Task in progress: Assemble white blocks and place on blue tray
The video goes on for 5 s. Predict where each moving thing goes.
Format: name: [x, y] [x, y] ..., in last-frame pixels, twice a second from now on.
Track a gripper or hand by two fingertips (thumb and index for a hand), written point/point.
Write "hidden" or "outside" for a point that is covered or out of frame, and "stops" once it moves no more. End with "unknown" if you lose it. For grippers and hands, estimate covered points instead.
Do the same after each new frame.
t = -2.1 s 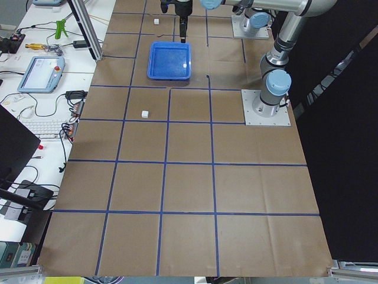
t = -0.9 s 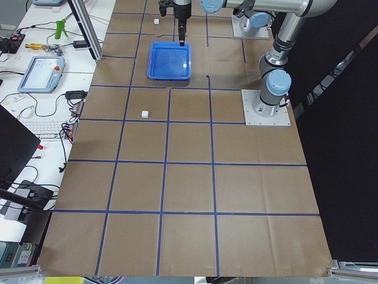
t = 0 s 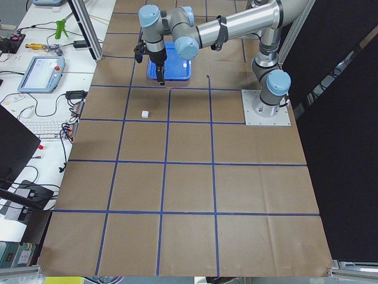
white block: [145, 114] [145, 114] [145, 114] [145, 114] [144, 111] [153, 96] [163, 79] [173, 62] [175, 59] [175, 62] [174, 64]
right gripper: [162, 85]/[159, 77] [156, 95]/[155, 88] [150, 106]/[150, 99] [144, 117]/[146, 111] [142, 115]/[146, 109] [150, 99]/[155, 95] [160, 81]/[166, 78] [170, 62]/[177, 61] [172, 59]/[179, 59] [172, 62]/[178, 61] [171, 64]/[177, 64]
left gripper: outside outside outside outside outside outside outside [149, 9]/[163, 9] [150, 12]/[163, 11] [150, 15]/[163, 15] [151, 19]/[162, 18]
human hand: outside outside outside [7, 17]/[10, 20] [11, 16]/[16, 16] [11, 20]/[17, 19] [11, 25]/[17, 24] [11, 31]/[17, 29] [11, 32]/[16, 31] stops

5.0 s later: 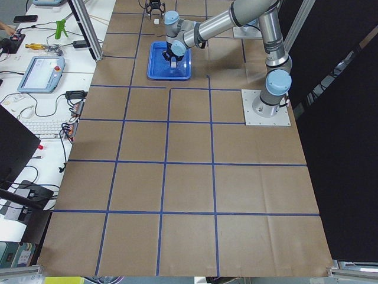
white block: [157, 21] [156, 19] [155, 17] [156, 22] [157, 27] [162, 39] [168, 51] [170, 56] [171, 58] stops
right gripper: [171, 64]/[177, 64] [167, 60]/[178, 59] [164, 55]/[179, 54] [168, 48]/[182, 43] [172, 41]/[184, 32] [173, 43]/[181, 33] [174, 47]/[175, 36] stops
left gripper: [151, 19]/[162, 18] [151, 18]/[160, 17] [152, 17]/[157, 17] [153, 21]/[158, 21] [154, 26]/[160, 26] [159, 37]/[165, 37] [165, 50]/[171, 50] [167, 55]/[174, 55] [168, 57]/[175, 57] stops
human hand: [11, 34]/[16, 33] outside outside outside outside outside [4, 40]/[9, 40] stops

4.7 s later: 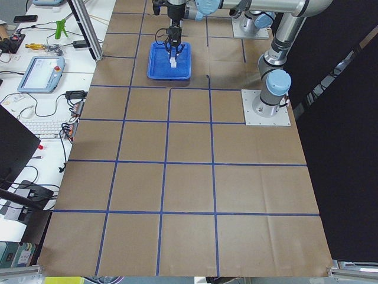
left gripper: [169, 59]/[176, 59] [170, 59]/[177, 59] [171, 60]/[177, 60] [171, 60]/[178, 60] [172, 60]/[178, 60] [172, 60]/[178, 60] [172, 60]/[178, 60] [172, 60]/[178, 60] [171, 60]/[179, 60] [170, 60]/[180, 60] [168, 45]/[179, 46]

